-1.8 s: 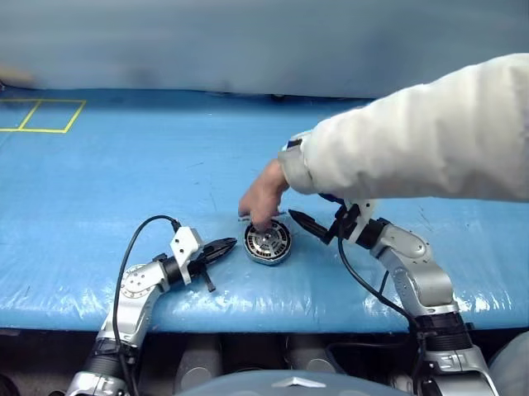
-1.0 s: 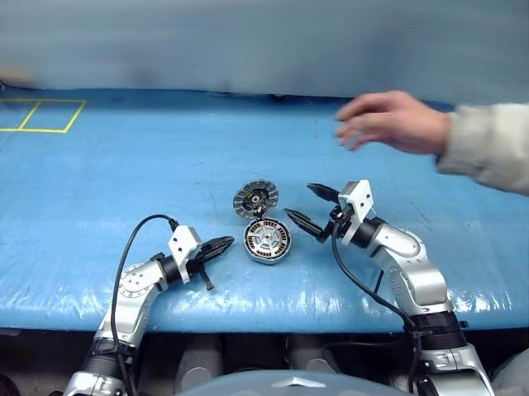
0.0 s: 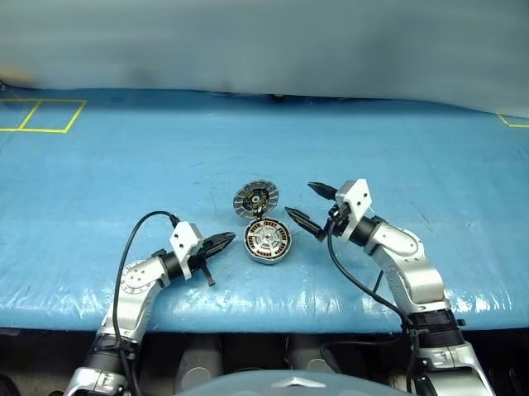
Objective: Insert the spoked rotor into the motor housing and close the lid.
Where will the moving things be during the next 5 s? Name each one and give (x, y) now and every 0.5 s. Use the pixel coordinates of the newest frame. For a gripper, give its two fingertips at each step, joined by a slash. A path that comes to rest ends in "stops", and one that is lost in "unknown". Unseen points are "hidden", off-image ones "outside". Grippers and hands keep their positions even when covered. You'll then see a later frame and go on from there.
round silver motor lid: (255, 200) (255, 200) (255, 200) (259, 213) (265, 237) stops
right gripper: (284, 207)/(308, 183) (284, 191)/(306, 174) (270, 179)/(282, 170) (258, 192)/(260, 189) (262, 231)/(264, 223) (259, 239)/(266, 220) (257, 246)/(268, 217) (255, 250)/(268, 218) (260, 247)/(270, 219) stops

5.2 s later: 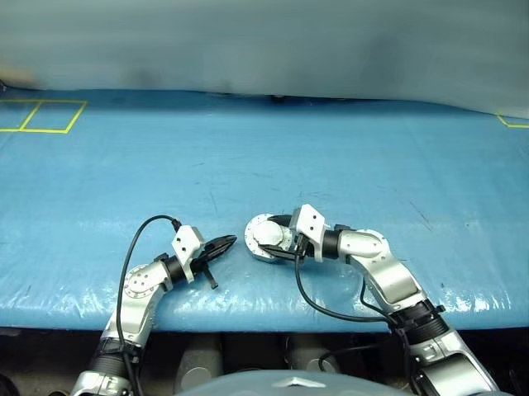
round metal motor housing: (269, 240) (269, 240) (269, 240) (270, 240) (270, 240) (270, 239) (269, 234) (265, 228) (257, 213) (255, 189) (238, 199)
round silver motor lid: (269, 236) (269, 236) (269, 236) (271, 236) (270, 236) (270, 235) (268, 232) (264, 226) (256, 211) (255, 188) (238, 198)
left gripper: (236, 236)/(237, 238) (241, 228)/(242, 230) (251, 234)/(253, 237) (254, 233)/(255, 236) (253, 234)/(255, 236) (253, 234)/(254, 236) (238, 228)/(242, 229) (201, 211)/(213, 211) (186, 183)/(201, 184) (234, 197)/(245, 200) (242, 198)/(251, 195)
right gripper: (258, 245)/(267, 219) (259, 245)/(267, 219) (260, 245)/(268, 219) (260, 248)/(274, 217) (278, 224)/(292, 216) (283, 228)/(286, 236) (283, 224)/(285, 232) (280, 218)/(282, 227) (275, 203)/(278, 212) (275, 180)/(277, 189) (259, 187)/(264, 196)

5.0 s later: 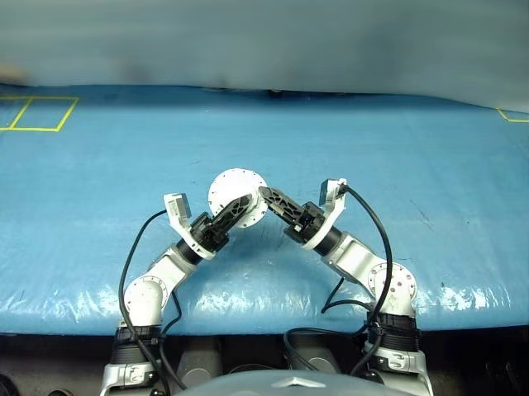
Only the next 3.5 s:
round metal motor housing: (238, 199) (236, 202) (210, 173) (200, 148) (218, 161) (222, 168) (220, 170) (218, 172)
round silver motor lid: (238, 198) (236, 201) (210, 171) (199, 145) (218, 158) (222, 164) (220, 165) (218, 167)
left gripper: (242, 198)/(251, 195) (241, 196)/(246, 191) (215, 168)/(217, 161) (205, 144)/(204, 134) (224, 154)/(227, 143) (231, 169)/(237, 163) (234, 186)/(248, 199) (236, 201)/(255, 229)
right gripper: (259, 187)/(264, 196) (256, 190)/(261, 198) (264, 188)/(270, 195) (270, 193)/(282, 194) (264, 215)/(279, 207) (266, 222)/(284, 209) (284, 220)/(303, 202) (295, 223)/(317, 200)

